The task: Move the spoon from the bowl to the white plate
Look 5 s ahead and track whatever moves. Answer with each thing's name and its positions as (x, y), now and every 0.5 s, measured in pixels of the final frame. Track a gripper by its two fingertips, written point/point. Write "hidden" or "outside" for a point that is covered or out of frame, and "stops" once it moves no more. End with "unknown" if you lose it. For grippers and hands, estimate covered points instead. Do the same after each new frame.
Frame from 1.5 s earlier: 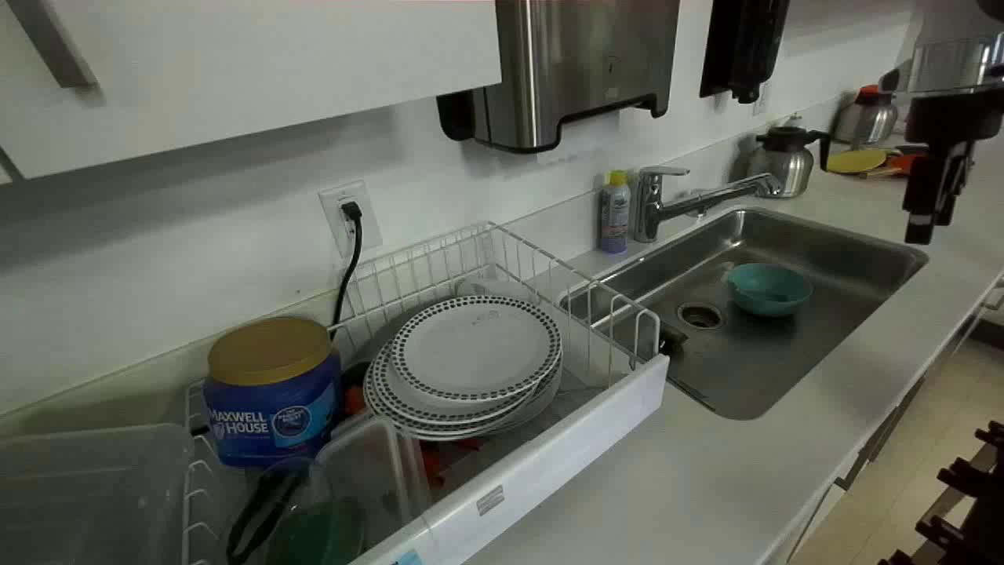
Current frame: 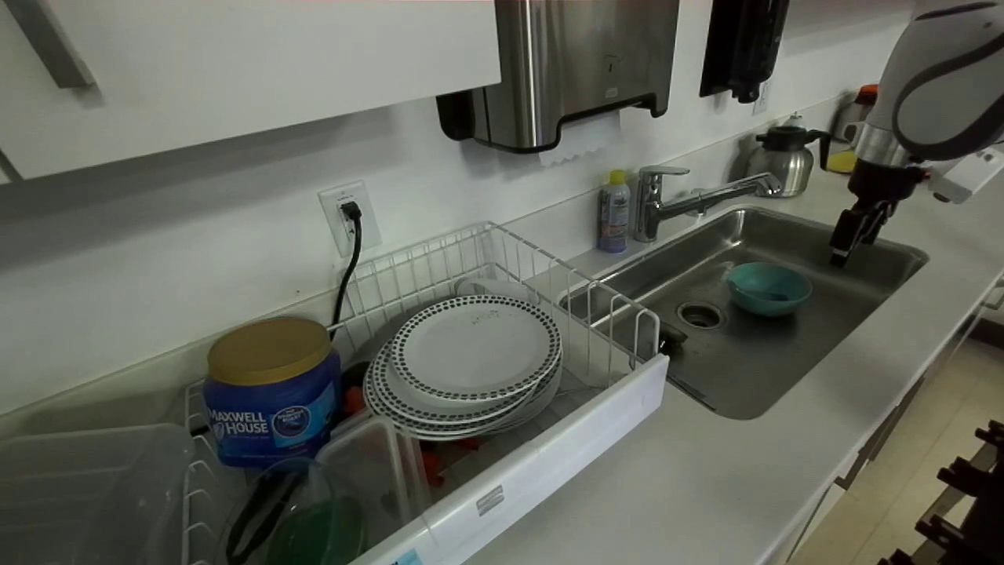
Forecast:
gripper: (862, 243)/(838, 264) (846, 237)/(827, 261) (823, 244)/(821, 271) (810, 253)/(812, 278) (803, 251)/(806, 276) (793, 255)/(804, 277) (776, 260)/(792, 282) (767, 266)/(781, 287) (767, 267)/(780, 288) (767, 274)/(779, 295) (763, 279)/(775, 300)

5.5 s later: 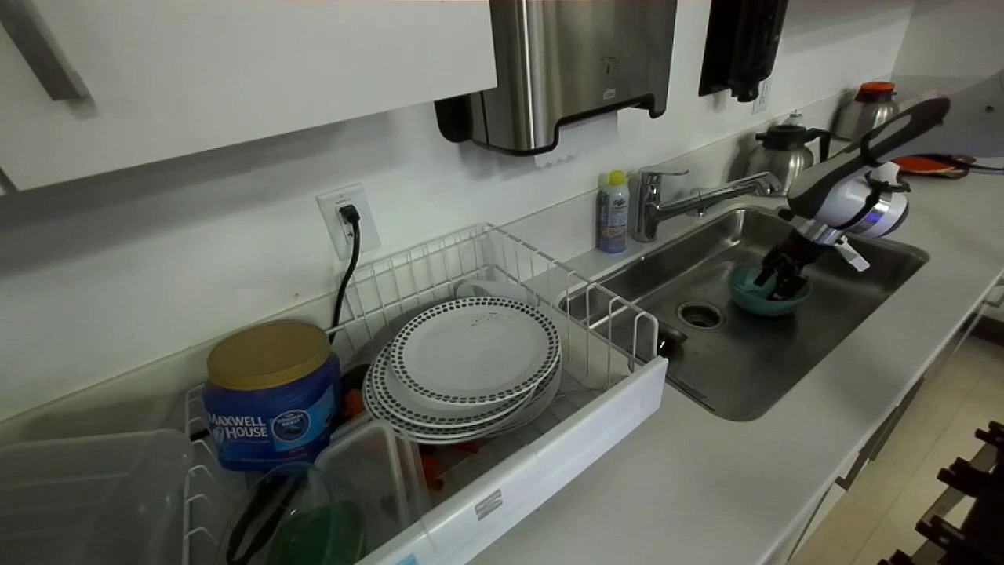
metal spoon: (762, 293) (762, 290) (761, 287) (762, 282) (769, 269) (775, 258) (772, 272) (753, 276) (737, 268) (713, 253) (689, 238)
gripper: (760, 285)/(770, 304) (760, 296)/(763, 302) (762, 297)/(763, 299) (761, 279)/(761, 281) (765, 263)/(765, 265) (776, 259)/(777, 261) (771, 273)/(772, 275) (750, 279)/(751, 281) (735, 272)/(737, 275) (732, 271)/(734, 274) (699, 250)/(702, 253)

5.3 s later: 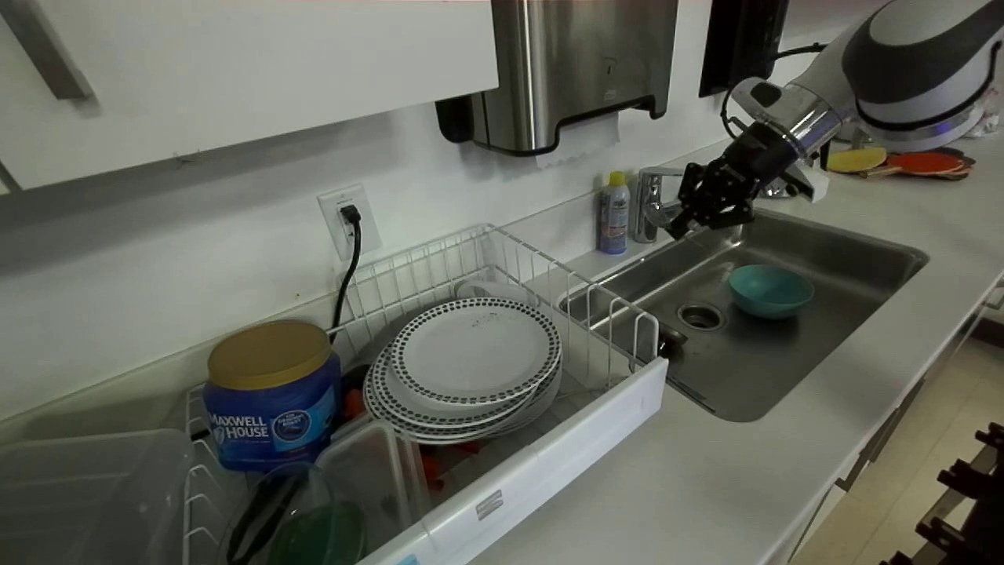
metal spoon: (673, 228) (643, 233) (613, 238) (606, 239) (559, 245) (511, 264) (493, 299) (477, 340) (476, 351) (480, 355) (483, 359)
gripper: (670, 233)/(673, 236) (634, 233)/(638, 236) (601, 246)/(606, 250) (601, 248)/(606, 251) (557, 253)/(562, 258) (514, 260)/(518, 265) (503, 290)/(507, 294) (482, 332)/(486, 336) (471, 358)/(475, 361) (474, 368)/(478, 370) (466, 363)/(486, 377)

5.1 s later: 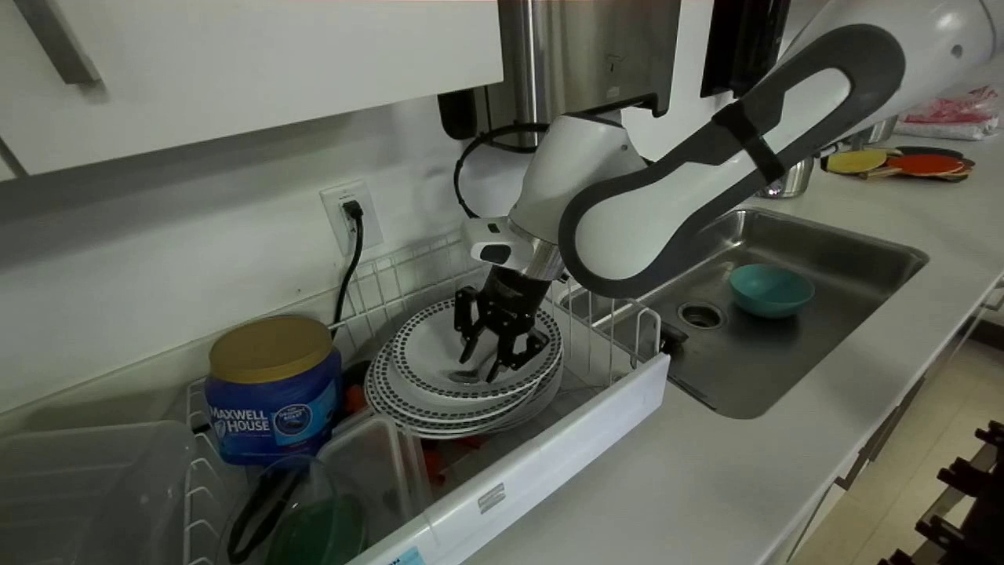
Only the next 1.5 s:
gripper: (464, 361)/(488, 378) (444, 325)/(491, 363) (463, 259)/(505, 301) (497, 241)/(546, 287)

